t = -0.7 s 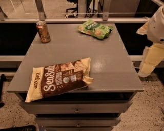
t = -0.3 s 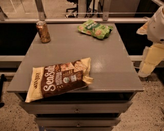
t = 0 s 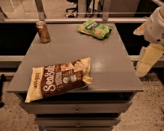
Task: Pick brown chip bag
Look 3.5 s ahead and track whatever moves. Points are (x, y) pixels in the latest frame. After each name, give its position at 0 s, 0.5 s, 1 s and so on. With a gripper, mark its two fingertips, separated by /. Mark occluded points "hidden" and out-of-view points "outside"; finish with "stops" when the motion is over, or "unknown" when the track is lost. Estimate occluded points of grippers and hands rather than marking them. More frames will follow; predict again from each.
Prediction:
brown chip bag: (58, 79) (58, 79) (58, 79) (58, 79) (58, 79) (56, 79) (59, 75) (61, 70)
robot gripper with yellow fingers: (140, 75)/(134, 33) (115, 76)/(112, 38) (96, 81)/(95, 45) (81, 87)/(83, 53) (71, 88)/(74, 60) (68, 83)/(71, 68) (69, 76)/(71, 68) (71, 71)/(73, 65)

